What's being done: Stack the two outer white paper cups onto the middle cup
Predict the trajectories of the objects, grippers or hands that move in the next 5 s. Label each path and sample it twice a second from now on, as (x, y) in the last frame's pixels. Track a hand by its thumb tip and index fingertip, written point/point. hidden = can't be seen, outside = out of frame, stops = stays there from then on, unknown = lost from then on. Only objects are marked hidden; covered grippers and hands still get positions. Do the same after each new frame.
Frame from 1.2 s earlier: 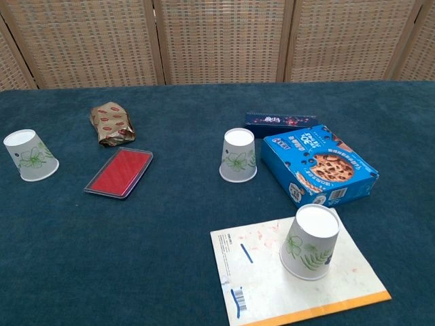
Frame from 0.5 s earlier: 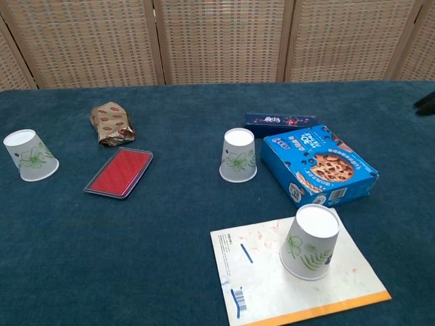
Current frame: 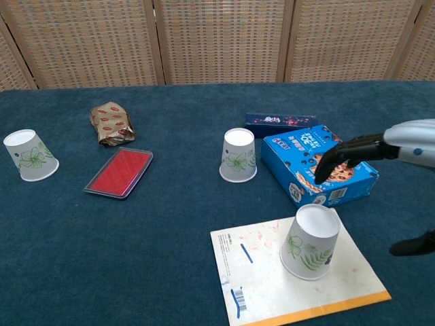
white paper cup with leaf print: (310, 242) (309, 242) (296, 219) (263, 145) (241, 112) (240, 117) (240, 138) (239, 151) stops
left robot hand: outside outside outside outside outside outside outside outside outside (1, 149)/(18, 96) (6, 160)/(36, 116)
right robot hand: (391, 251)/(317, 182) (336, 245)/(289, 200) (309, 218)/(277, 189) (270, 137)/(247, 116) (241, 101)/(224, 86) (237, 106)/(223, 93) (243, 116)/(213, 73) (296, 117)/(248, 50) (363, 110)/(306, 37) outside outside

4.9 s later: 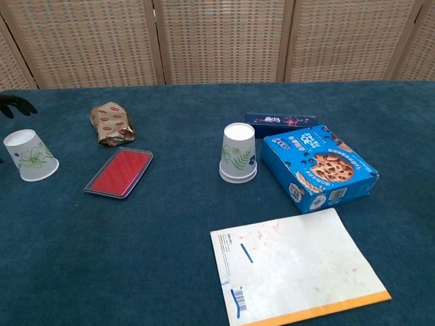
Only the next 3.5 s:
white paper cup with flower print: (31, 156) (30, 155) (54, 116) (172, 80) (233, 101) (238, 123) (238, 146) (238, 148)
left robot hand: (3, 162)/(36, 112) (18, 156)/(34, 131) (39, 116)/(53, 90) (159, 79)/(177, 50) (224, 99)/(245, 73) (226, 108)/(259, 69) (177, 98)/(217, 31) (111, 76)/(133, 0)

